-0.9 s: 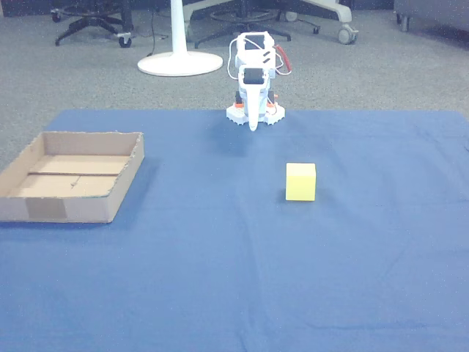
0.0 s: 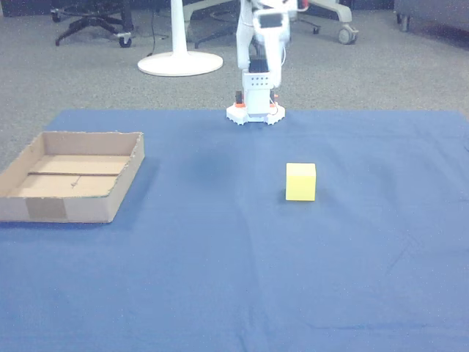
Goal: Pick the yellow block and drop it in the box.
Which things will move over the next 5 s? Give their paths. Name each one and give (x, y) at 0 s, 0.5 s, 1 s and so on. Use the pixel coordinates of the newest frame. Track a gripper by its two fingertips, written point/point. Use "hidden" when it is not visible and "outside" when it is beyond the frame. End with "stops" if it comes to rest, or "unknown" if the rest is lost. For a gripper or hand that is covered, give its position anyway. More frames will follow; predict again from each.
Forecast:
yellow block: (300, 182) (300, 182) (300, 182) (266, 93) (162, 24) (79, 118) (48, 169) (42, 176) stops
white robot gripper: (277, 86)/(276, 84) (305, 162)/(302, 156) (301, 183)/(298, 172) (265, 85)/(266, 92) (155, 16)/(171, 27) (67, 115)/(90, 118) (92, 114)/(100, 118) (192, 117)/(194, 118) (258, 126)/(258, 124) (253, 129)/(253, 128) (253, 129)/(253, 128)

